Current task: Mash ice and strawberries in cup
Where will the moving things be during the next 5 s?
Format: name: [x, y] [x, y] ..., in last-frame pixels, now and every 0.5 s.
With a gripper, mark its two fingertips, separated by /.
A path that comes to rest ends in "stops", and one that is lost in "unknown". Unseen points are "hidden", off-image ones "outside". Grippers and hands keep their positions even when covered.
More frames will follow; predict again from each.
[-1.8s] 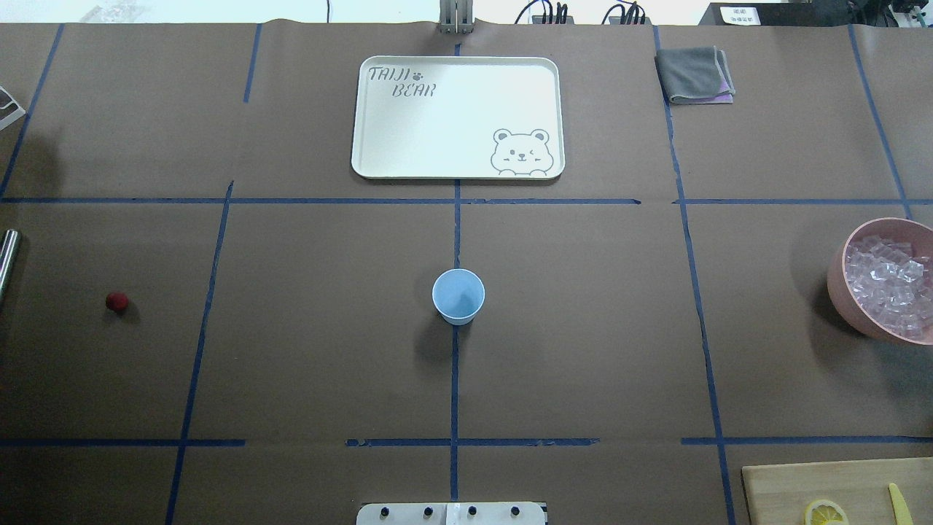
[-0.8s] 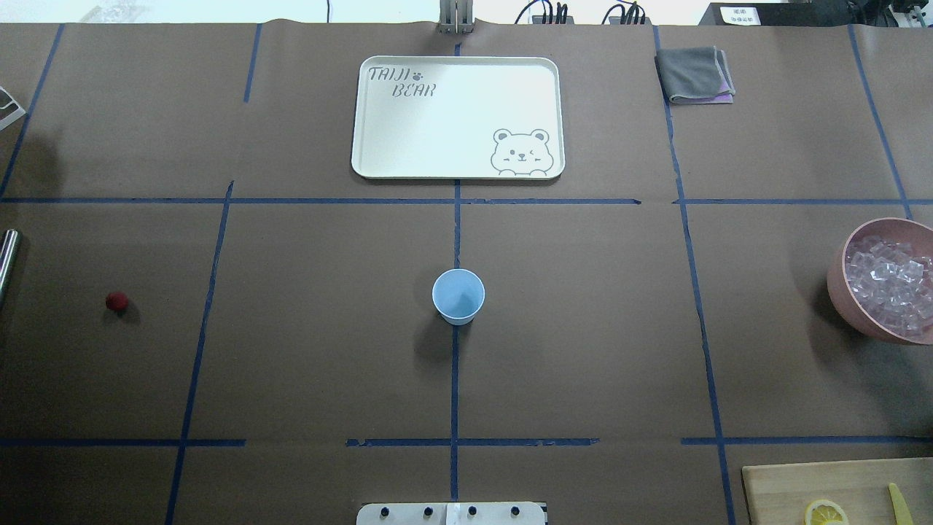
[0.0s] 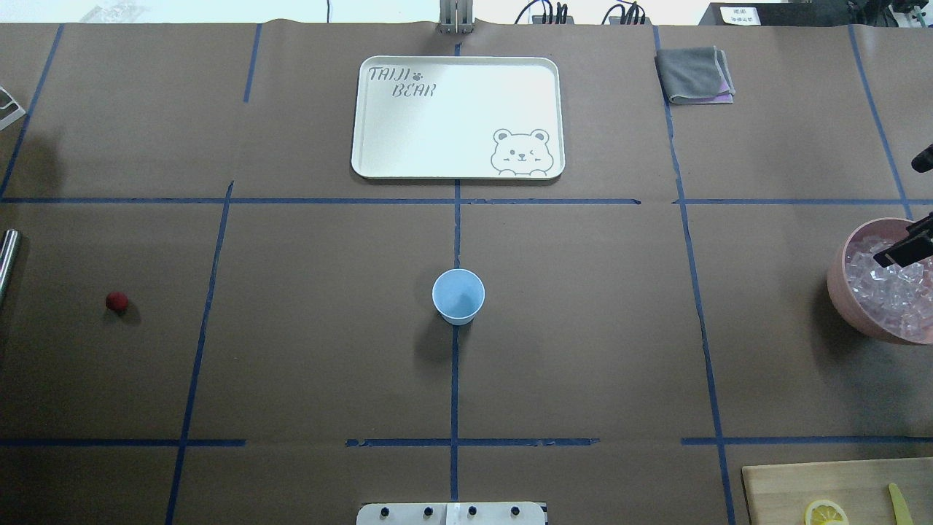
clear ice cube: [880, 274] [880, 274] [880, 274] [880, 274] [842, 247] [803, 218] [763, 189] hidden hidden hidden hidden
robot's right gripper: [878, 262]/[909, 234] [878, 272]/[904, 248] [877, 281]/[899, 260] [879, 281]/[891, 270] [879, 271]/[890, 261] [884, 221]/[899, 215] [769, 191]/[787, 189] [592, 225]/[612, 225] [470, 261]/[491, 263] [438, 286]/[458, 288] [442, 292]/[463, 293]

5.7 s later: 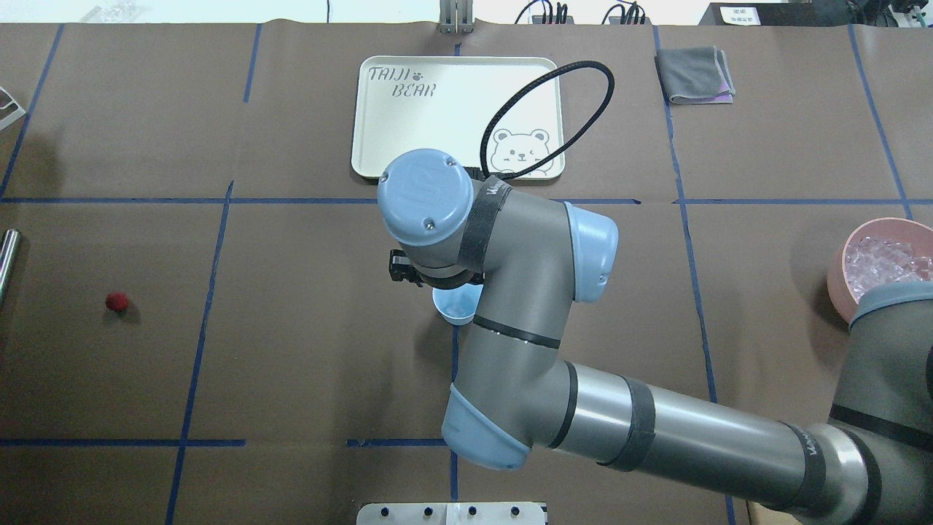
robot's right gripper: [426, 279]/[487, 281] [524, 210]/[587, 210] [709, 183]/[770, 172] [869, 214]/[924, 196] [905, 243]/outside [911, 235]/outside [888, 256]/outside [894, 278]/outside [893, 281]/[929, 292] [895, 282]/[920, 289] [894, 273]/[914, 277]

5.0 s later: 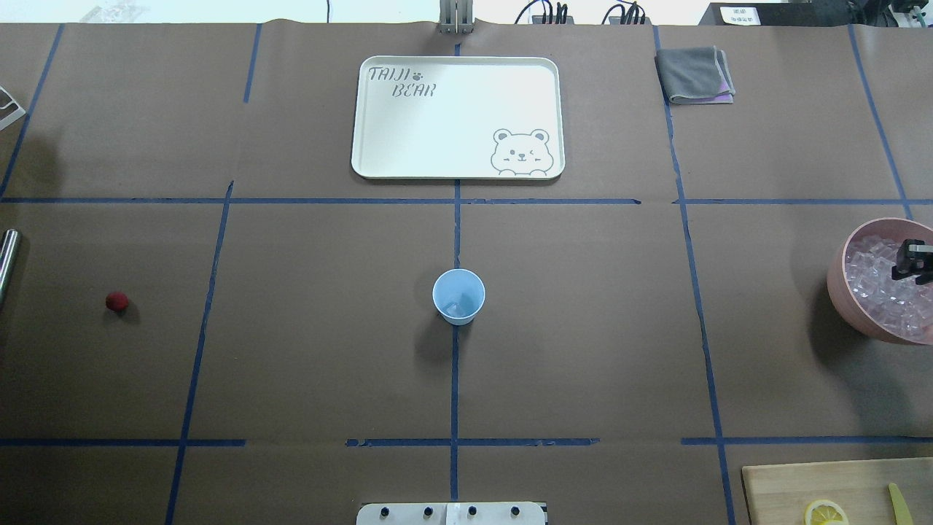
clear ice cube: [907, 280] [831, 239] [755, 202] [665, 216] [634, 208] [646, 193] [668, 182] [641, 204] [570, 233] [488, 266] [454, 286]
robot's right gripper: [894, 274]/[914, 278] [880, 242]/[898, 241] [747, 202]/[765, 197] [626, 219]/[644, 214] [613, 193]/[632, 189] [620, 203]/[639, 199] [660, 176]/[681, 172] [636, 204]/[655, 199] [537, 241]/[557, 237] [453, 266]/[473, 264] [442, 285]/[462, 282]

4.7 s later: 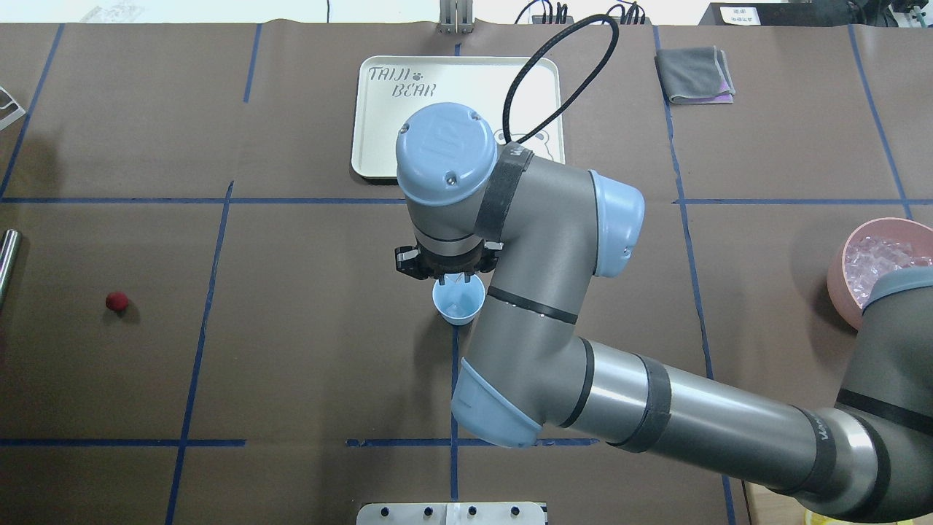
clear ice cube: [455, 280] [453, 289] [450, 302] stops
robot's right gripper: [445, 277]/[465, 275] [441, 287]/[461, 285] [424, 288]/[479, 283] [454, 204]/[522, 203] [579, 185]/[646, 183] [723, 180]/[786, 168] [855, 226]/[908, 208] [893, 266]/outside [898, 283]/outside [885, 295]/[920, 276] [884, 301]/[908, 288]

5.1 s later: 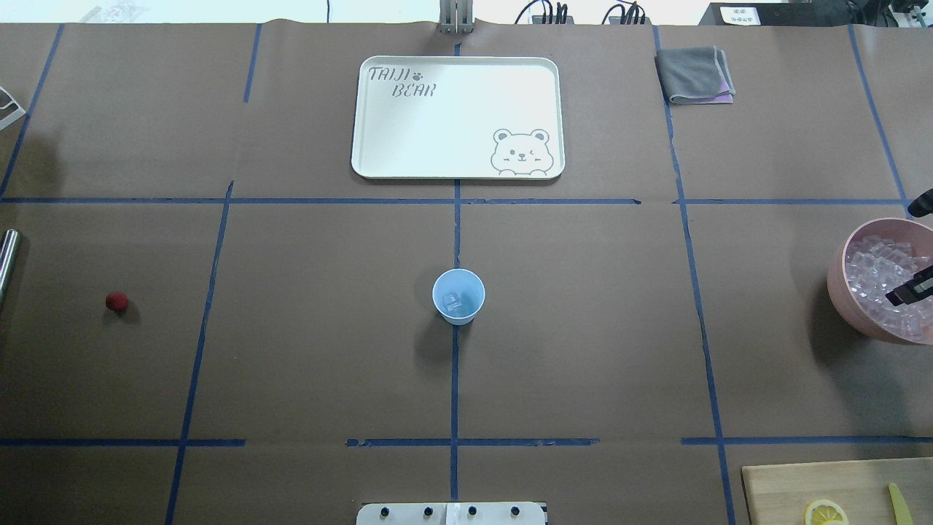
clear ice cube: [891, 300] [898, 288] [901, 271] [835, 201] [768, 175] [725, 189] [676, 201] [600, 232] [553, 242] [532, 268] [496, 285]
robot's right gripper: [889, 302]/[905, 292] [898, 300]/[909, 293] [907, 225]/[922, 219] [855, 133]/[872, 128] [745, 181]/[761, 177] [714, 193]/[731, 189] [668, 178]/[685, 174] [588, 233]/[605, 230] [540, 238]/[557, 236] [530, 260]/[547, 258] [492, 285]/[510, 283]

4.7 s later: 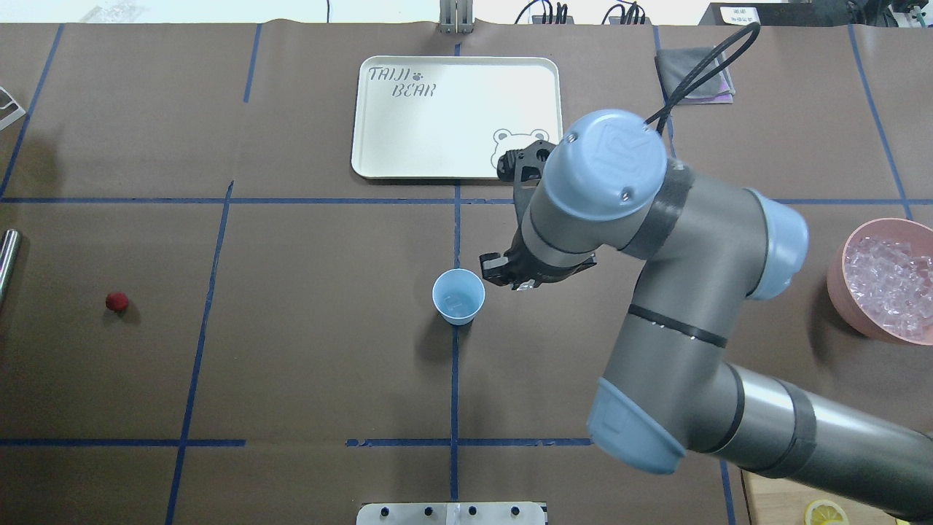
clear ice cube: [523, 284] [479, 286] [468, 291] [462, 296] stops
robot's left gripper: outside outside outside outside outside outside outside outside outside outside [3, 229]/[56, 237]
robot's right gripper: [516, 279]/[533, 277] [478, 283]/[495, 281] [451, 286]/[467, 285] [448, 288]/[464, 286] [429, 291]/[483, 286] [455, 239]/[515, 235] [606, 156]/[663, 147] [853, 157]/[901, 137] outside outside outside

